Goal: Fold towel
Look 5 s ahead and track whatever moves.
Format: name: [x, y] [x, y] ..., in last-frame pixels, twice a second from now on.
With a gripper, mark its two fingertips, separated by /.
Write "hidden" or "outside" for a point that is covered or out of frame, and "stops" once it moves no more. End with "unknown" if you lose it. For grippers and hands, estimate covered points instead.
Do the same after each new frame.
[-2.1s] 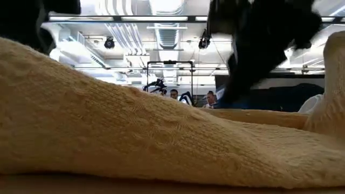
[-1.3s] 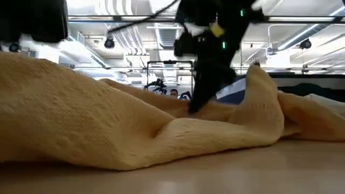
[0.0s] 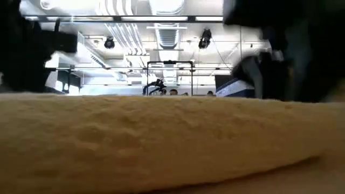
yellow towel: [162, 139] [160, 138] [141, 139] [132, 137] [131, 138] [123, 138] [111, 135] [111, 133] [111, 134] [113, 137] [113, 137]
left gripper: [35, 127]/[46, 124] [49, 95]/[54, 93] [25, 121]/[37, 118] [33, 77]/[41, 74] [9, 93]/[17, 91] [0, 109]/[7, 107] [10, 79]/[19, 78] [17, 95]/[25, 93] [4, 107]/[12, 104] [0, 110]/[5, 108] [0, 113]/[0, 110]
right gripper: [291, 137]/[264, 132] [198, 101]/[194, 99] [185, 125]/[181, 122] [185, 96]/[179, 94] [218, 115]/[206, 114] [206, 128]/[198, 124] [210, 132]/[203, 128] [216, 132]/[208, 128] [220, 135]/[213, 131] [218, 141]/[211, 136] [218, 141]/[211, 136]

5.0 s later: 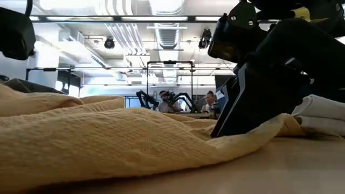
yellow towel: [113, 137] [111, 133] [127, 136] [148, 141] [166, 146] [172, 147] [166, 146] [151, 138] [153, 144] [162, 148] [164, 147]
left gripper: [0, 113]/[0, 110] [7, 68]/[16, 68] outside outside outside [19, 115]/[28, 111] [3, 125]/[9, 122] [10, 81]/[19, 77] [0, 105]/[0, 102] outside outside
right gripper: [218, 141]/[211, 136] [241, 141]/[225, 136] [268, 138]/[251, 133] [298, 133]/[281, 128] [296, 122]/[282, 117] [196, 103]/[190, 100] [182, 130]/[178, 127] [190, 111]/[184, 107] [219, 146]/[203, 140] [250, 141]/[227, 136] [178, 135]/[169, 128]

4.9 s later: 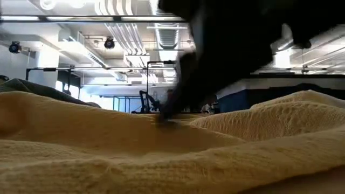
yellow towel: [164, 147] [167, 148] [171, 148] [162, 148] [137, 147] [132, 147] [132, 147] [130, 139] [131, 142] [132, 145] [132, 145]
left gripper: outside outside outside outside outside [86, 87]/[91, 85] [113, 117]/[94, 115] [131, 84]/[116, 82] [116, 111]/[114, 104] [118, 80]/[120, 74] [125, 80]/[129, 77]
right gripper: [163, 123]/[158, 119] [213, 112]/[200, 101] [211, 76]/[205, 72] [191, 116]/[185, 112] [170, 76]/[166, 72] [206, 112]/[199, 106] [222, 135]/[214, 130] [230, 141]/[222, 136] [233, 142]/[225, 137] stops

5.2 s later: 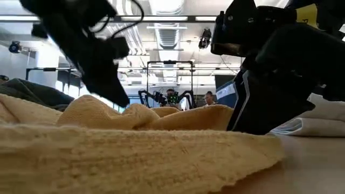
yellow towel: [132, 145] [137, 137] [142, 128] [144, 127] [145, 127] [160, 128] [175, 129] [175, 129] [174, 127] [167, 116] [153, 121]
left gripper: [124, 107]/[129, 104] [146, 64]/[144, 62] [168, 22]/[159, 19] [170, 14]/[162, 11] [166, 15]/[163, 12] [170, 36]/[167, 44] [179, 61]/[173, 78] [196, 75]/[179, 90] [195, 68]/[172, 80] [146, 0]/[137, 3] outside
right gripper: [233, 142]/[225, 137] [257, 85]/[240, 84] [280, 28]/[256, 31] [254, 22]/[240, 22] [216, 30]/[218, 24] [240, 40]/[240, 30] [270, 50]/[265, 36] [268, 52]/[265, 39] [269, 53]/[265, 41] [260, 55]/[257, 45] [222, 63]/[218, 60]

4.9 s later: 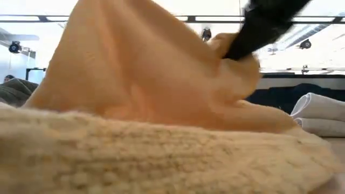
yellow towel: [156, 119] [141, 132] [129, 144] [127, 148] [128, 146] [139, 143] [148, 144] [151, 145] [163, 149] [166, 151] [167, 151]
left gripper: outside outside [115, 74]/[113, 72] [101, 51]/[103, 47] outside outside outside outside outside outside outside
right gripper: [226, 59]/[222, 56] [206, 77]/[203, 75] [192, 85]/[188, 82] [194, 70]/[190, 62] [197, 119]/[188, 114] [223, 109]/[213, 105] [219, 80]/[214, 76] [246, 144]/[234, 136] [275, 142]/[265, 136] [236, 114]/[229, 110] [251, 130]/[240, 124]

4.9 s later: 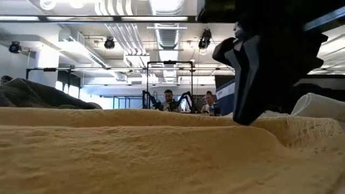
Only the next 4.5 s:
yellow towel: [167, 151] [164, 154] [167, 154] [167, 154] [167, 154] [167, 153] [167, 153] [167, 154] [156, 152] [156, 152]
left gripper: outside outside outside [104, 94]/[107, 93] [137, 91]/[139, 89] [139, 118]/[129, 117] [138, 121]/[128, 121] [131, 122]/[127, 121] [137, 109]/[134, 108] [137, 85]/[135, 84]
right gripper: [244, 126]/[234, 120] [279, 147]/[264, 140] [240, 84]/[233, 80] [206, 103]/[202, 101] [218, 127]/[212, 124] [216, 129]/[210, 125] [214, 129]/[208, 126] [213, 129]/[206, 126] [213, 129]/[206, 126] [216, 127]/[211, 124]

